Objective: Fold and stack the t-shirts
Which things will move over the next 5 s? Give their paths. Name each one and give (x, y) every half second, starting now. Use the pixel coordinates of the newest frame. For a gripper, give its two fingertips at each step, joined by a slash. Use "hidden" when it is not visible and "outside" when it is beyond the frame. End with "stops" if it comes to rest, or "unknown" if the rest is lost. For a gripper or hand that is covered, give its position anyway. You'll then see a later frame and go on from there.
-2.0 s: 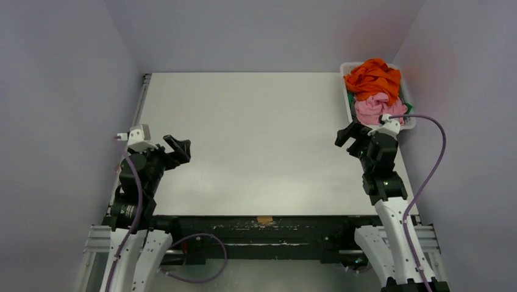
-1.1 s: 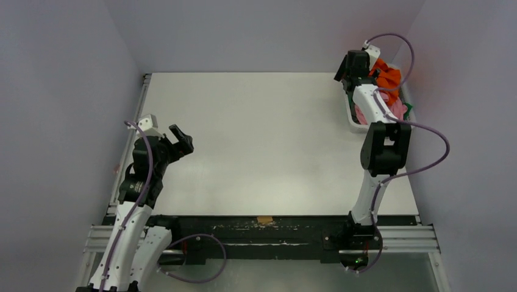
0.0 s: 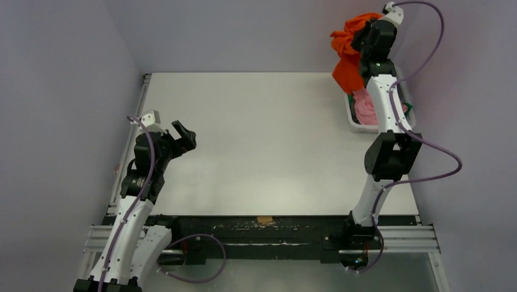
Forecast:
orange t-shirt: (355, 51) (250, 69) (266, 151) (266, 152) (266, 152) (268, 152) (270, 150) (265, 145) (251, 136) (250, 118) (250, 86)
robot's left gripper: (173, 142)/(193, 133) (170, 147)/(190, 137) (189, 162)/(206, 152) (222, 190)/(240, 188) (234, 190)/(249, 192) (242, 190)/(242, 190) (231, 180)/(231, 180) (221, 157)/(221, 157) (168, 90)/(168, 90) (185, 43)/(185, 43) (171, 46)/(171, 46)
robot's right gripper: (357, 32)/(357, 32) (266, 54)/(266, 54) (311, 137)/(331, 145) (317, 148)/(337, 157) (316, 150)/(335, 158) (315, 152)/(332, 159) (302, 156)/(307, 158) (306, 139)/(306, 139) (323, 83)/(323, 83) (308, 58)/(308, 58) (321, 53)/(321, 53)

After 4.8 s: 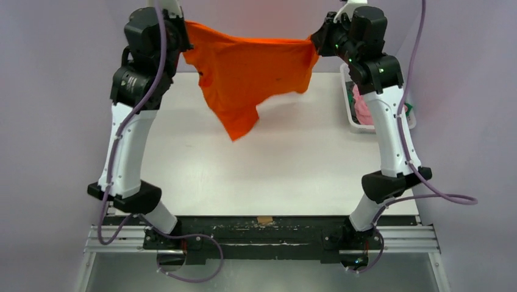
orange t-shirt: (246, 71) (258, 116) (258, 137) (258, 141) (259, 142) (262, 147) (262, 148) (262, 143) stops
robot's left gripper: (180, 23)/(180, 23) (198, 137)/(198, 137) (187, 180)/(210, 174) (209, 139)/(230, 132) (214, 145)/(233, 137) (211, 156)/(230, 147) (220, 131)/(238, 123) (230, 119)/(245, 108) (223, 117)/(236, 103) (202, 114)/(218, 99) (195, 177)/(214, 165)
robot's right gripper: (314, 35)/(314, 35) (304, 133)/(305, 133) (294, 161)/(317, 160) (294, 140)/(314, 145) (296, 127)/(312, 135) (309, 141)/(326, 152) (300, 133)/(319, 141) (298, 112)/(315, 121) (307, 108)/(324, 118) (294, 113)/(313, 117) (235, 197)/(244, 189)

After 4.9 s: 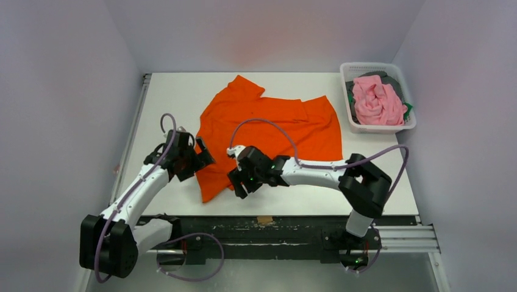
robot's left gripper: (196, 174)/(214, 161) (203, 171)/(220, 159) (206, 165)/(223, 153) (205, 165)/(222, 153) (198, 167)/(217, 156) (196, 207)/(213, 198) (211, 200)/(213, 199) (212, 206)/(212, 206) (212, 210)/(212, 210) stops
robot's right gripper: (238, 193)/(248, 184) (228, 188)/(235, 183) (237, 185)/(237, 185) (247, 202)/(251, 199) (271, 173)/(292, 172) (323, 166)/(345, 176) (328, 169)/(348, 180) (336, 180)/(347, 189) (334, 180)/(339, 184) (338, 185)/(338, 185) (341, 197)/(341, 197)

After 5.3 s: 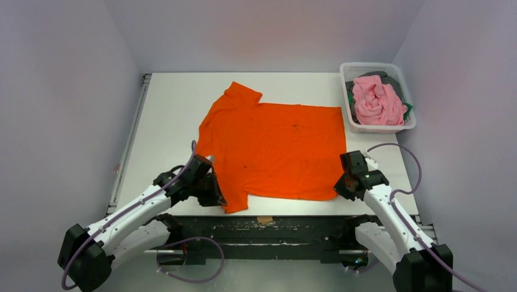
orange t-shirt: (269, 148) (268, 140) (267, 134) (267, 132) (267, 132) (267, 133) (265, 149) (262, 163) stops
robot's left gripper: (227, 203)/(227, 203) (228, 156)/(228, 156) (221, 135)/(221, 135) (221, 121)/(222, 120) (208, 128)/(226, 116) (219, 148)/(235, 136) (215, 176)/(233, 166) (207, 188)/(226, 176) (203, 165)/(223, 154) (213, 105)/(231, 96) (221, 112)/(237, 103)
robot's right gripper: (338, 191)/(338, 191) (332, 162)/(332, 162) (337, 147)/(337, 147) (337, 145)/(337, 145) (329, 134)/(348, 146) (296, 151)/(316, 157) (298, 167)/(318, 172) (296, 183)/(315, 189) (299, 165)/(320, 172) (309, 154)/(329, 164) (307, 155)/(327, 164)

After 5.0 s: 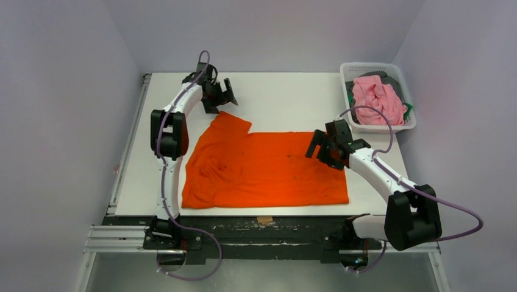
orange t-shirt: (262, 166) (262, 167) (262, 167) (262, 166) (262, 167) (262, 167) (262, 169) (265, 174) (265, 178) stops
robot's left gripper: (221, 112)/(237, 104) (229, 116)/(235, 114) (231, 118)/(231, 118) (230, 112)/(230, 112) (230, 121)/(230, 121) (229, 118)/(229, 118) (227, 126)/(227, 126) (219, 154)/(219, 154) (211, 163)/(211, 163) (206, 187)/(207, 186) (198, 199)/(217, 190)
robot's right gripper: (307, 155)/(327, 164) (307, 154)/(327, 162) (313, 153)/(333, 161) (320, 123)/(336, 130) (328, 129)/(340, 134) (334, 136)/(336, 136) (333, 135)/(333, 135) (337, 143)/(337, 143) (338, 145)/(339, 146) (336, 150)/(343, 152) (334, 146)/(355, 157)

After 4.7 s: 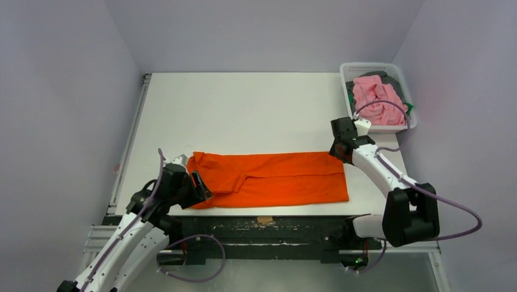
orange t-shirt: (265, 180) (265, 180) (267, 174) (267, 155) (263, 152) (261, 151) (261, 151) (261, 151) (261, 151) (261, 137) (260, 128)
robot's left gripper: (202, 199)/(212, 194) (213, 184)/(232, 176) (226, 169)/(242, 156) (252, 113)/(264, 99) (266, 103)/(277, 90) (252, 90)/(266, 79) (231, 161)/(249, 156) (229, 211)/(238, 208) (240, 209)/(240, 209) (247, 175)/(247, 175) (241, 138)/(241, 138)
robot's right gripper: (340, 153)/(354, 160) (312, 149)/(332, 157) (300, 158)/(319, 165) (271, 177)/(289, 177) (262, 204)/(278, 197) (275, 198)/(294, 195) (283, 210)/(296, 209) (284, 212)/(289, 211) (287, 212)/(287, 212) (281, 177)/(281, 177) (280, 139)/(280, 139)

